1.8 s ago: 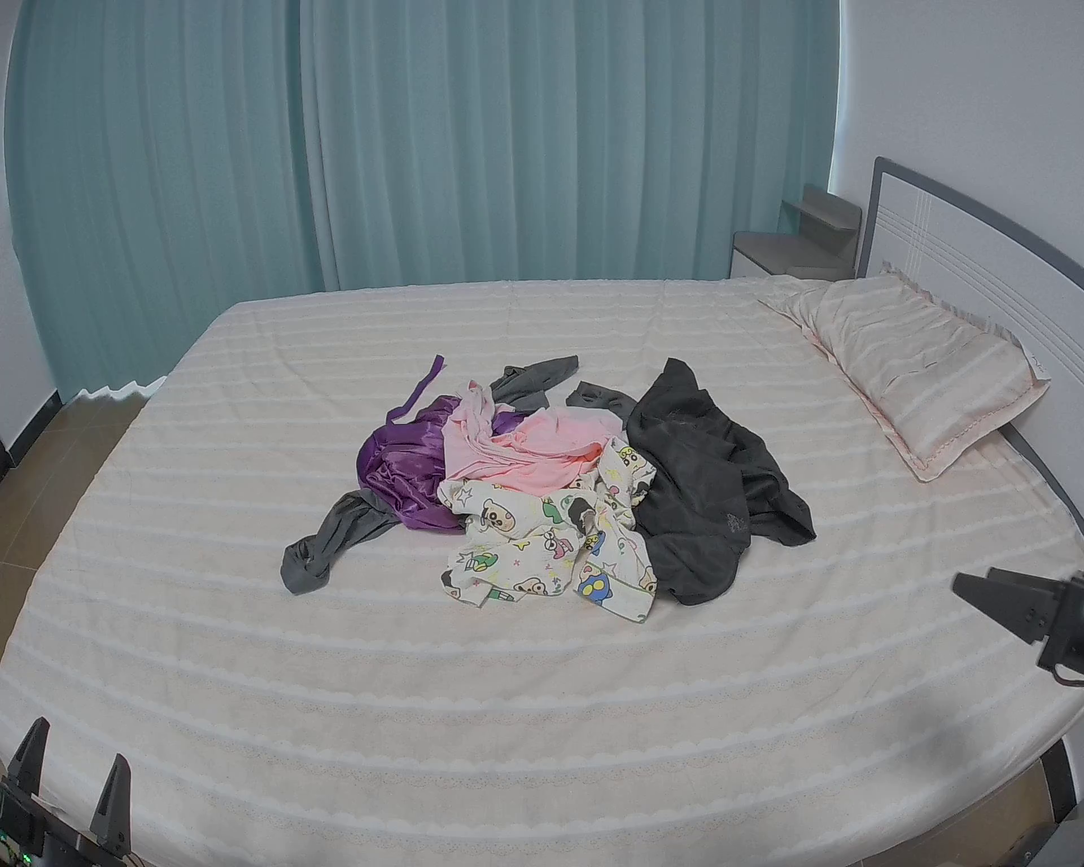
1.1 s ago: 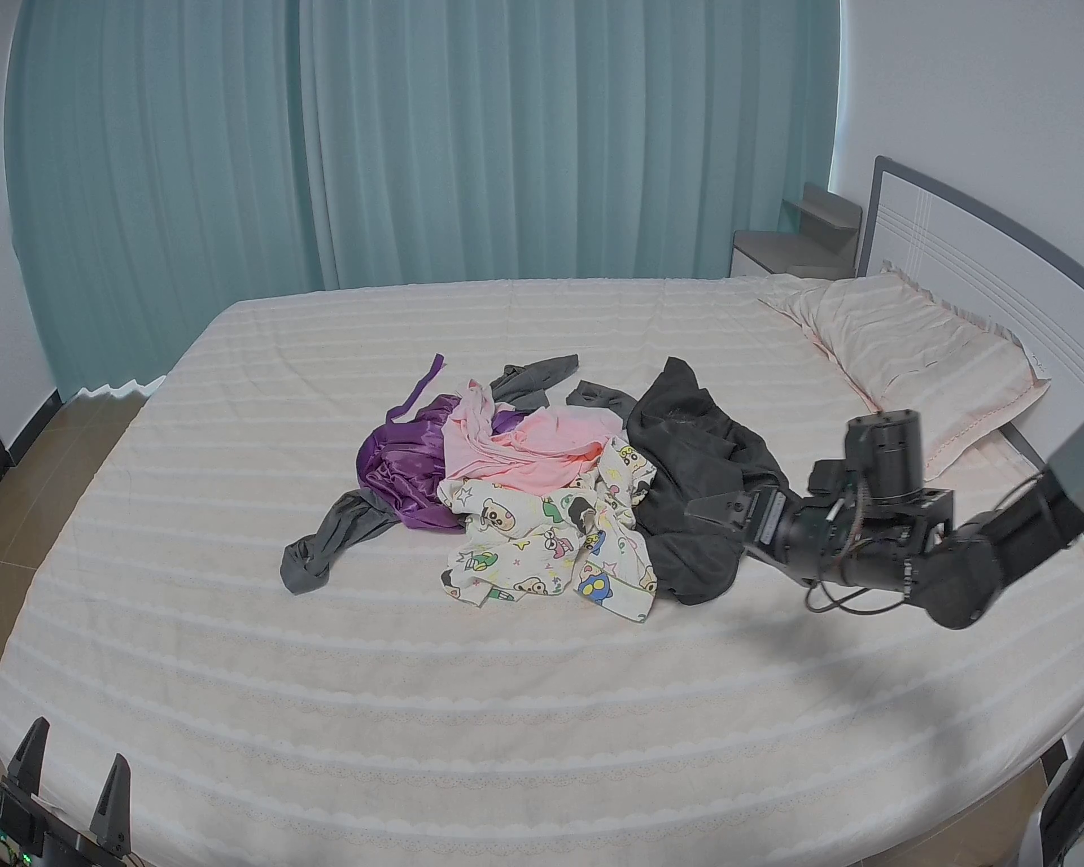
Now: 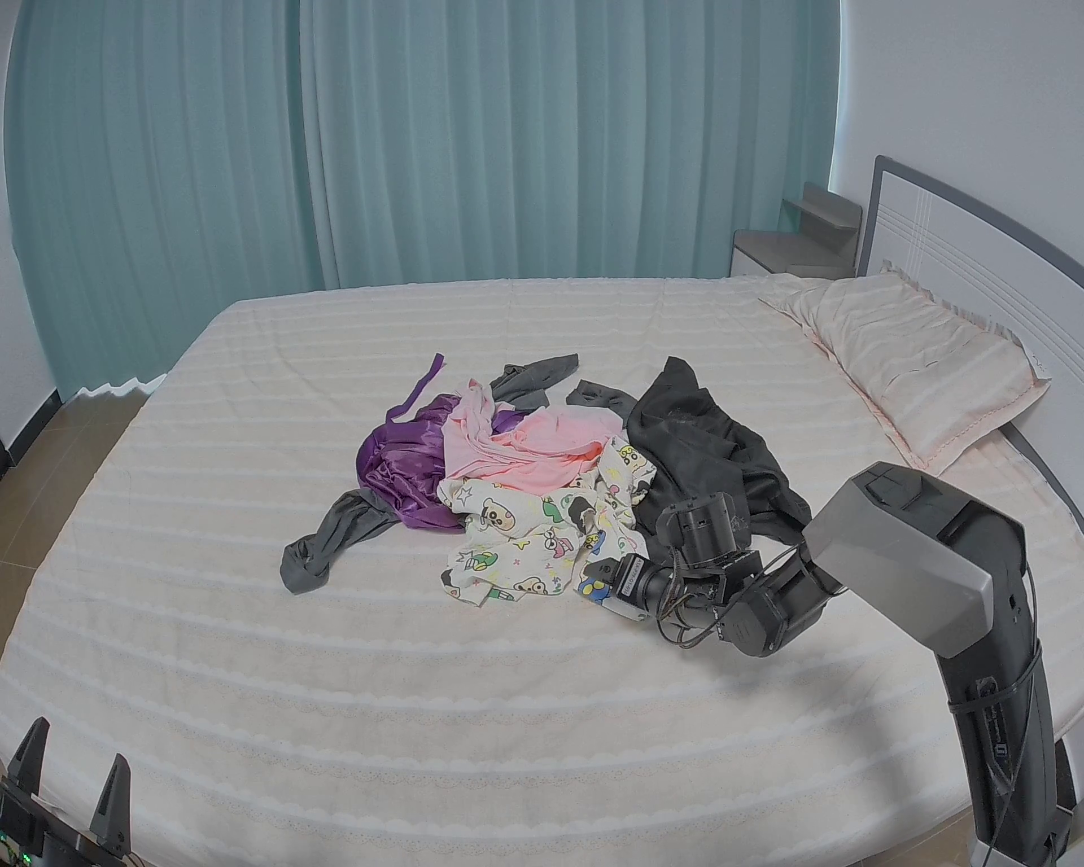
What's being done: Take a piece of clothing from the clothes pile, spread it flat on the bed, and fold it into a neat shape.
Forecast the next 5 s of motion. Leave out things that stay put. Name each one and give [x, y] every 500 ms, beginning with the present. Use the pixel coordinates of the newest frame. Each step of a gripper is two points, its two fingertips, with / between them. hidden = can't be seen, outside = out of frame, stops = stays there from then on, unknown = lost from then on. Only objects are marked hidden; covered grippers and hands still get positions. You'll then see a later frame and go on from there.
cartoon print pajama shirt: [552, 533] [550, 532] [555, 547] [558, 565] [559, 579] [557, 579] [553, 580] [548, 581] [558, 593] [574, 610] [590, 610]
black garment: [705, 483] [701, 481] [703, 491] [705, 504] [706, 513] stops
pink garment: [527, 445] [527, 445] [529, 446] [532, 448] [534, 450] [534, 450] [534, 450] [534, 450] [535, 454] [537, 462] [537, 469]
robot's left gripper: [46, 721]/[120, 756] [46, 721]/[120, 756] [46, 721]/[120, 756] [46, 721]/[120, 756] [46, 721]/[120, 756] [46, 721]/[120, 756] [46, 721]/[120, 756] [46, 721]/[120, 756] [47, 721]/[121, 757] [45, 715]/[116, 753] [92, 677]/[155, 770]
robot's right gripper: [591, 570]/[651, 600] [603, 565]/[623, 575] [610, 596]/[613, 597] [643, 659]/[646, 660] [600, 689]/[671, 694] [554, 697]/[631, 695] [528, 687]/[593, 688] [568, 681]/[572, 682] [586, 708]/[589, 708] [633, 691]/[636, 690] [689, 662]/[690, 660]

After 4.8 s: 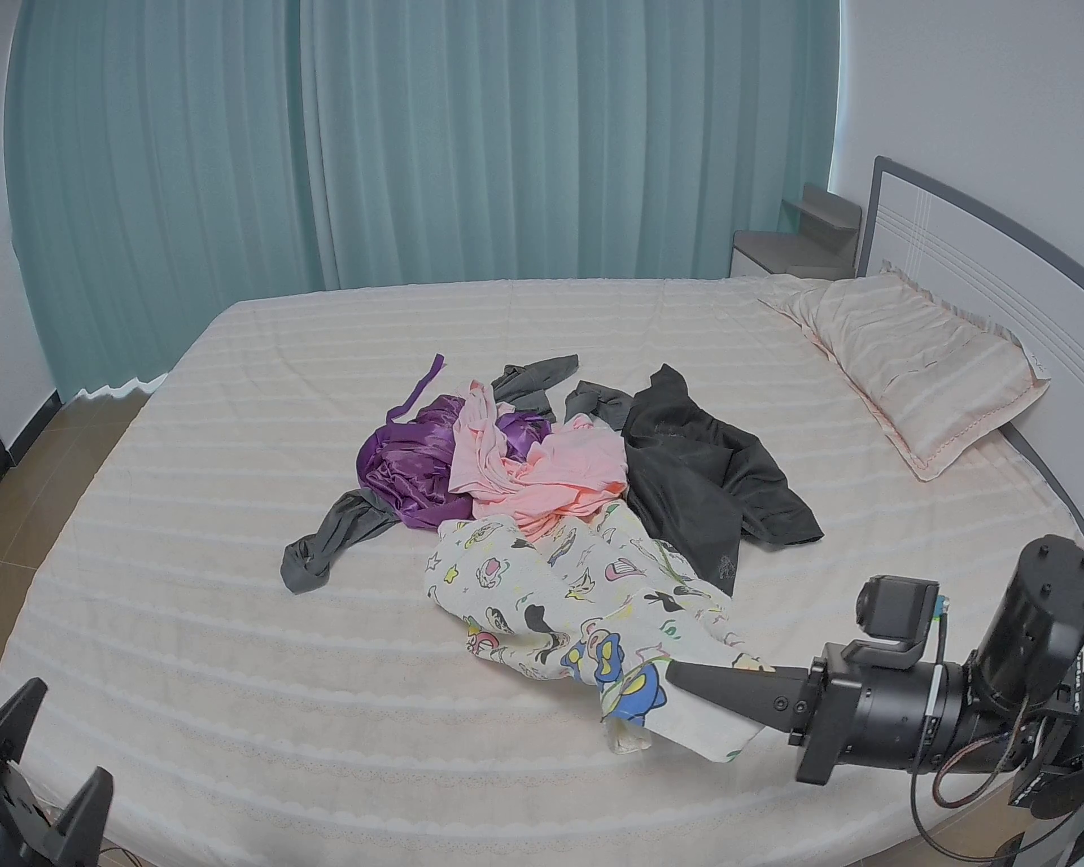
cartoon print pajama shirt: [589, 621] [590, 593] [591, 565] [591, 537] [602, 531] [608, 528] [617, 527] [613, 550] [605, 489] [592, 523] [584, 608]
robot's left gripper: [39, 680]/[98, 762] [189, 684]/[251, 776] [337, 626]/[421, 672] [426, 681]/[515, 703] [479, 714]/[561, 725] [499, 689]/[580, 694] [508, 696]/[512, 696] [427, 626]/[431, 625] [323, 434]/[327, 432] [304, 456]/[308, 454] [347, 527]/[350, 526]
robot's right gripper: [671, 672]/[673, 670] [676, 521]/[677, 520] [598, 295]/[600, 298] [599, 317]/[602, 319] [635, 301]/[637, 304] [631, 302]/[634, 305] [658, 305]/[661, 308] [722, 367]/[724, 369] [811, 274]/[812, 278] [819, 383]/[820, 387] [773, 493]/[774, 496]

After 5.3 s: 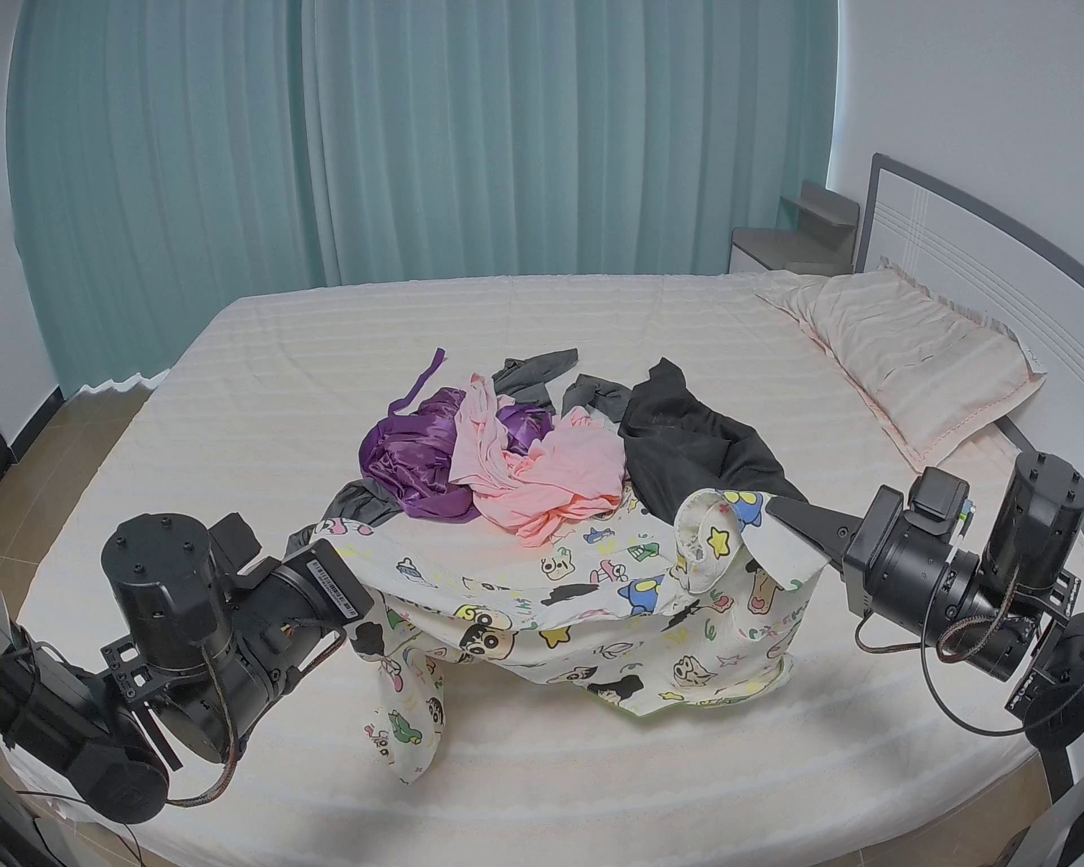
cartoon print pajama shirt: [586, 610] [572, 574] [570, 573] [566, 579] [566, 590] [566, 602] [571, 606] [575, 606] [581, 593] [581, 565] [599, 507]
black garment: [705, 505] [698, 478] [701, 475] [743, 477] [788, 472] [834, 468] [873, 463] [903, 459] [905, 448] [895, 432] hidden
pink garment: [535, 467] [535, 442] [539, 440] [587, 440] [646, 434] [705, 429] [757, 426] [795, 426] [800, 416] [787, 401] hidden
robot's left gripper: [355, 537]/[358, 535] [355, 530]/[359, 528] [346, 530]/[349, 528] [328, 529]/[332, 526] [311, 518]/[314, 516] [305, 511]/[308, 509] [299, 508]/[302, 506] [300, 508]/[303, 506] [307, 512]/[311, 509] [283, 483]/[287, 481] [219, 424]/[222, 421]
robot's right gripper: [772, 505]/[773, 508] [774, 503]/[775, 506] [773, 501]/[774, 504] [757, 484]/[758, 487] [752, 485]/[753, 488] [752, 474]/[753, 477] [757, 455]/[759, 458] [769, 447]/[770, 450] [777, 443]/[778, 446] [831, 400]/[832, 403] [970, 250]/[968, 254]

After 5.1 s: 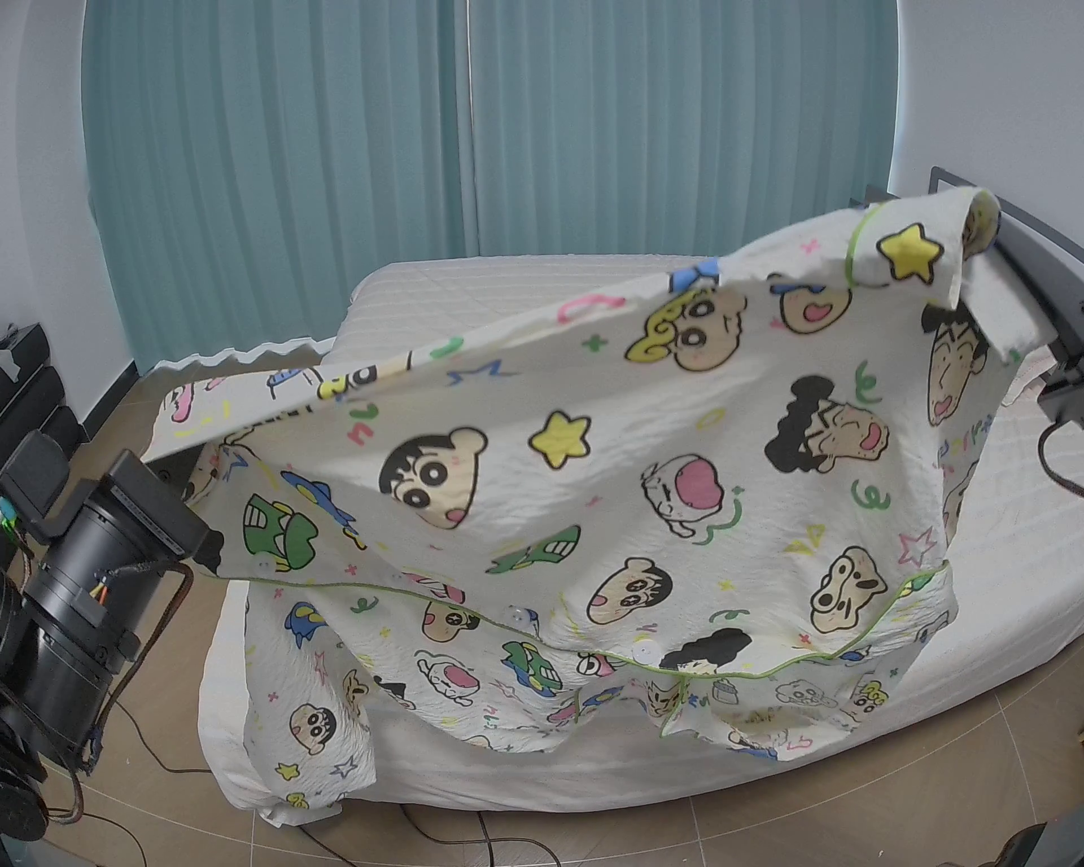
cartoon print pajama shirt: [603, 494] [620, 472] [604, 525] [596, 582] [581, 627] [568, 642] [558, 651] [552, 661] stops
black garment: hidden hidden [891, 427] [903, 444] [911, 459] [914, 465] stops
pink garment: hidden hidden hidden [801, 416] [809, 430] [811, 435] stops
robot's left gripper: [208, 406]/[211, 404] [231, 398]/[235, 396] [312, 423]/[315, 421] [368, 467]/[371, 465] [385, 517]/[388, 515] [394, 539]/[397, 538] [358, 539]/[420, 506] [318, 529]/[379, 502] [302, 488]/[362, 459] [266, 502]/[314, 451] [301, 575]/[341, 506]
robot's right gripper: [986, 211]/[985, 216] [946, 141]/[946, 146] [827, 232]/[828, 235] [757, 312]/[760, 315] [719, 390]/[721, 392] [707, 428]/[709, 430] [684, 410]/[731, 454] [710, 452]/[756, 497] [731, 546]/[783, 581] [740, 623]/[795, 639] [742, 650]/[795, 657]

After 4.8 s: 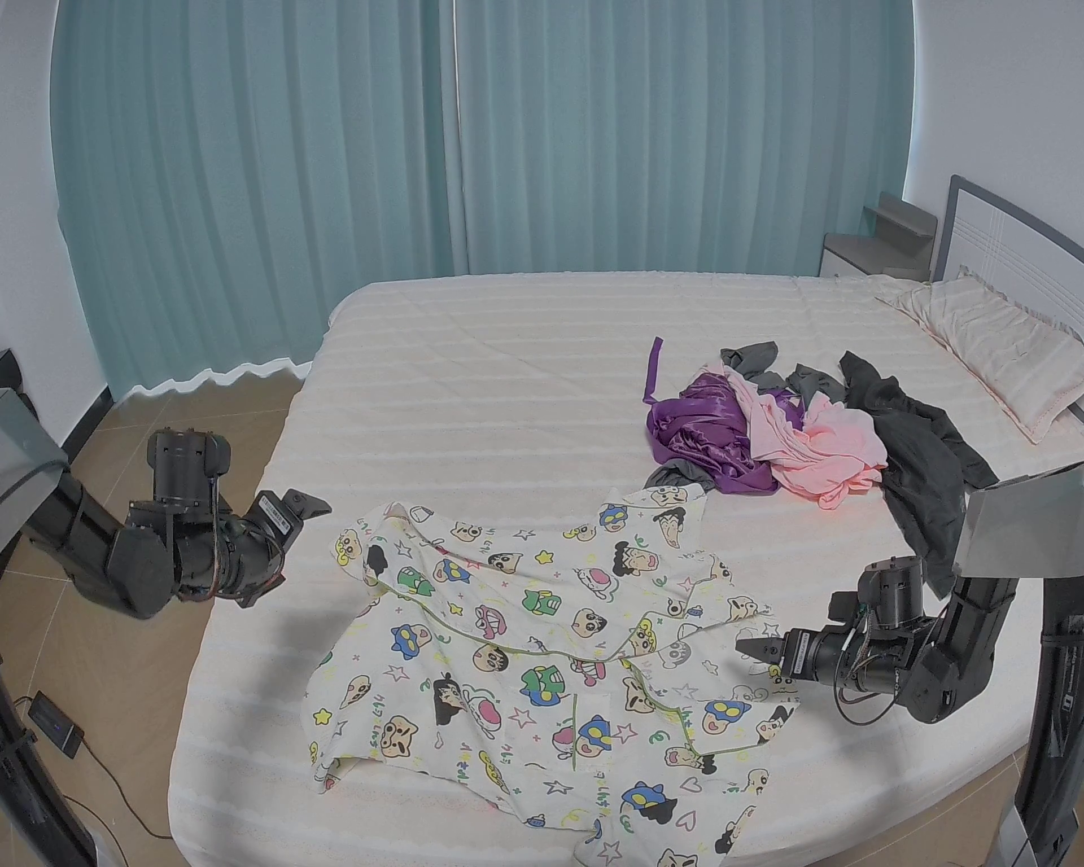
cartoon print pajama shirt: [552, 664] [552, 664] [554, 662] [583, 669] [610, 666] [614, 664] [619, 662] [623, 660] [618, 634] [613, 608] [611, 598]
black garment: [916, 467] [916, 467] [916, 467] [916, 467] [916, 467] [916, 467] [916, 467] [916, 467] [907, 454] [898, 441] [894, 433]
pink garment: [813, 440] [813, 440] [813, 440] [813, 440] [813, 440] [813, 440] [813, 440] [813, 440] [802, 427] [791, 414] [788, 408]
robot's left gripper: [281, 574]/[325, 510] [310, 586]/[351, 517] [314, 600]/[356, 533] [324, 625]/[370, 563] [337, 654]/[388, 599] [350, 693]/[406, 642] [351, 708]/[412, 664] [348, 736]/[405, 685] [359, 758]/[419, 709] [383, 733]/[443, 680] [387, 712]/[444, 659]
robot's right gripper: [740, 643]/[794, 651] [740, 660]/[791, 667] [778, 646]/[780, 646] [829, 622]/[831, 623] [856, 606]/[858, 607] [875, 586]/[878, 587] [862, 574]/[897, 589] [837, 567]/[888, 590] [783, 636]/[832, 668] [769, 643]/[816, 680] [762, 654]/[809, 689]

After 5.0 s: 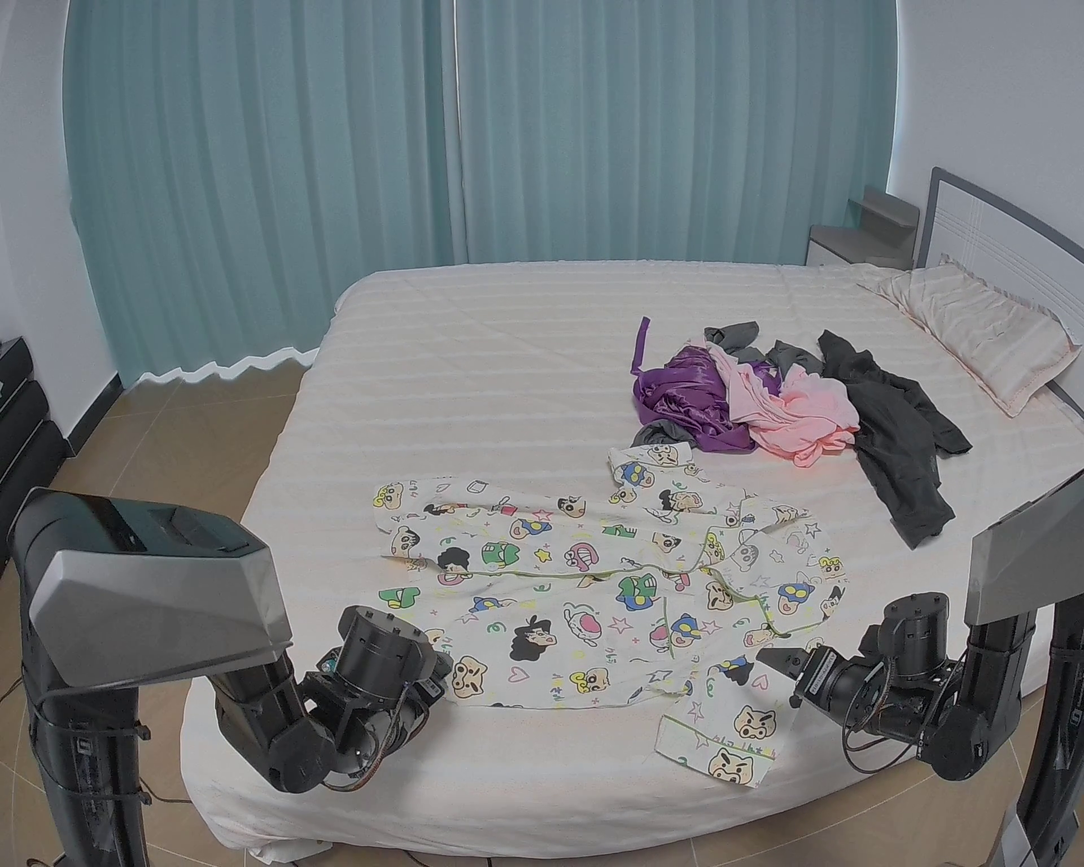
cartoon print pajama shirt: [611, 598] [611, 594] [611, 594] [612, 594] [613, 597] [610, 610] [606, 620] [603, 628] stops
robot's left gripper: [387, 712]/[444, 659] [375, 663]/[380, 657] [372, 648]/[374, 646] [371, 653]/[373, 650] [370, 664]/[373, 662] [367, 703]/[370, 702] [365, 733]/[368, 732] [361, 758]/[365, 757] [317, 773]/[395, 757] [264, 717]/[341, 701] [300, 685]/[360, 650]
robot's right gripper: [762, 654]/[809, 689] [739, 706]/[792, 733] [720, 735]/[779, 754] [741, 746]/[748, 748] [788, 745]/[792, 745] [815, 759]/[818, 759] [822, 774]/[825, 773] [824, 781]/[827, 780] [790, 782]/[858, 772] [794, 760]/[861, 752] [792, 749]/[859, 743]

